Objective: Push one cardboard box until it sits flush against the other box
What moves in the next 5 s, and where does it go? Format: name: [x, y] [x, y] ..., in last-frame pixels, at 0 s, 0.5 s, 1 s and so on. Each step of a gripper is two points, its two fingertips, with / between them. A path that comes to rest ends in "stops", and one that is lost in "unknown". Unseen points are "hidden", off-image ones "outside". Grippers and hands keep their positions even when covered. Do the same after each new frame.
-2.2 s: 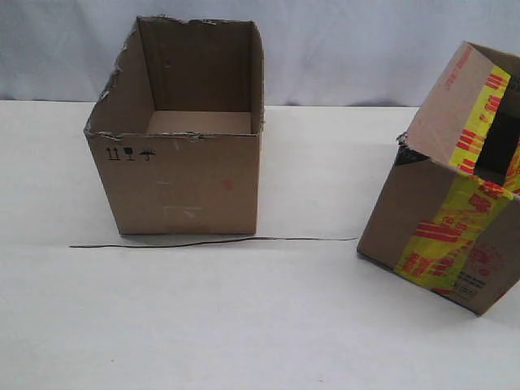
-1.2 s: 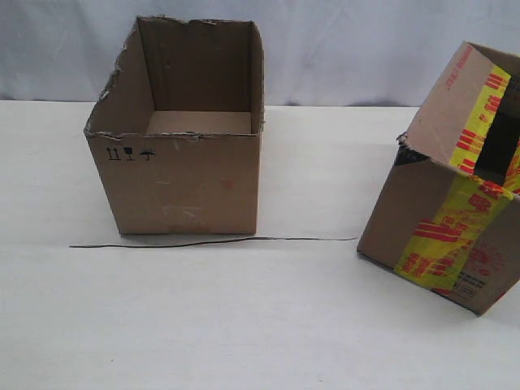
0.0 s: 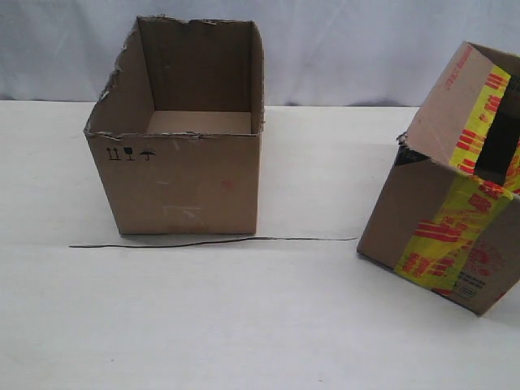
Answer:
cardboard box with yellow tape: [461, 179] [453, 174] [417, 163] [377, 162] [368, 164] [363, 164] [354, 163] [341, 161] [339, 161] [339, 161] [338, 150]
robot's right gripper: outside outside [451, 147]/[451, 147] [389, 140]/[389, 140] [459, 146]/[459, 146] [421, 163]/[421, 163] [394, 171]/[394, 171] [388, 151]/[388, 151] [411, 67]/[411, 67] [392, 251]/[392, 251] [372, 210]/[372, 210]

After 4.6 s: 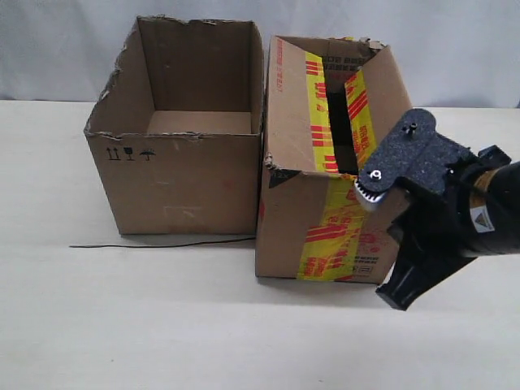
cardboard box with yellow tape: [339, 161] [337, 147] [336, 133] [336, 132] stops
robot's right gripper: [394, 239]/[394, 239] [367, 208]/[367, 208] [362, 182]/[362, 182] [351, 183]/[351, 183] [372, 111]/[372, 111] [511, 84]/[511, 84] [436, 114]/[436, 114] [364, 129]/[364, 129] [372, 122]/[372, 122] [442, 85]/[442, 85] [511, 31]/[511, 31]

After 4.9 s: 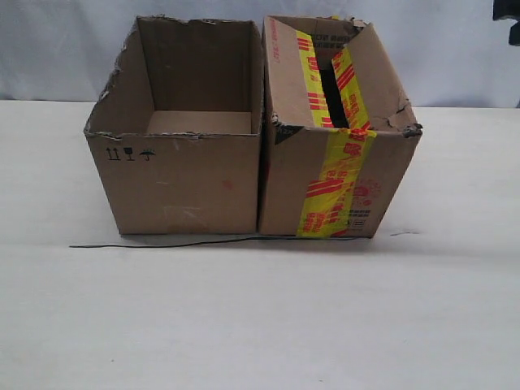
robot's right gripper: [506, 37]/[506, 37] [510, 74]/[510, 74] outside outside outside outside outside stops

